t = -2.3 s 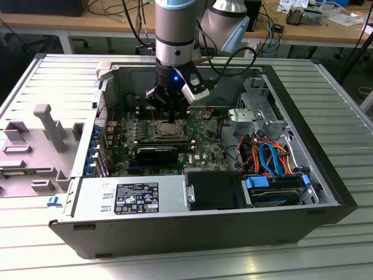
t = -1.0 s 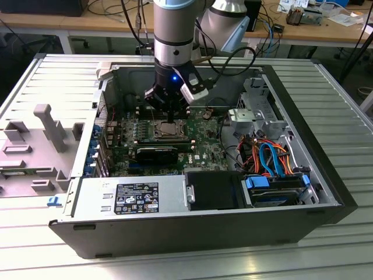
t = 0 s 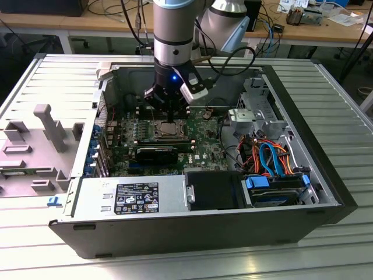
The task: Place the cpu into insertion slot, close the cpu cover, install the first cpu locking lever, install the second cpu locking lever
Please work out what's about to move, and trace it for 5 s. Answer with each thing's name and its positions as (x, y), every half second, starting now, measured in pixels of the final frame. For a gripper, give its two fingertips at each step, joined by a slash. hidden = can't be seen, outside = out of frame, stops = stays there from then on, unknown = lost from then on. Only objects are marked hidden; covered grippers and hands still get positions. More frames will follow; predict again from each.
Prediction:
gripper: (170, 121)/(170, 121) (169, 121)/(169, 121) (168, 121)/(168, 121) (167, 121)/(167, 121) (165, 121)/(165, 121) (164, 121)/(164, 121) (163, 121)/(163, 121) stops

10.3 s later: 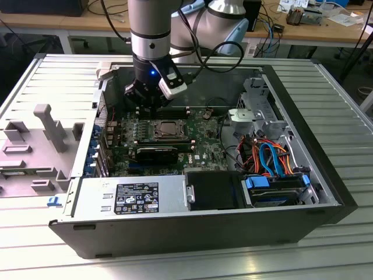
gripper: (154, 118)/(154, 118) (152, 118)/(152, 118) (150, 118)/(150, 118) (149, 118)/(149, 118) (148, 118)/(147, 118) (147, 118)/(146, 118) (145, 118)/(145, 118) stops

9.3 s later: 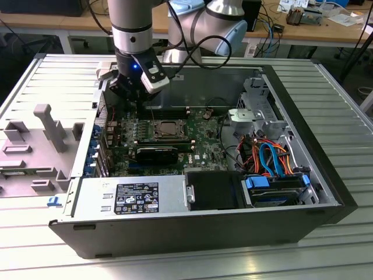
metal cpu locking lever: (153, 114) (153, 114) (153, 113) (153, 113) (153, 113) (155, 113) (162, 114) stops
gripper: (141, 112)/(140, 112) (141, 107)/(141, 107) (144, 105)/(144, 105) (148, 105)/(148, 105) (150, 105)/(149, 105) (151, 105)/(151, 105) (154, 105)/(154, 105) (156, 105)/(156, 105) (158, 105)/(158, 105) stops

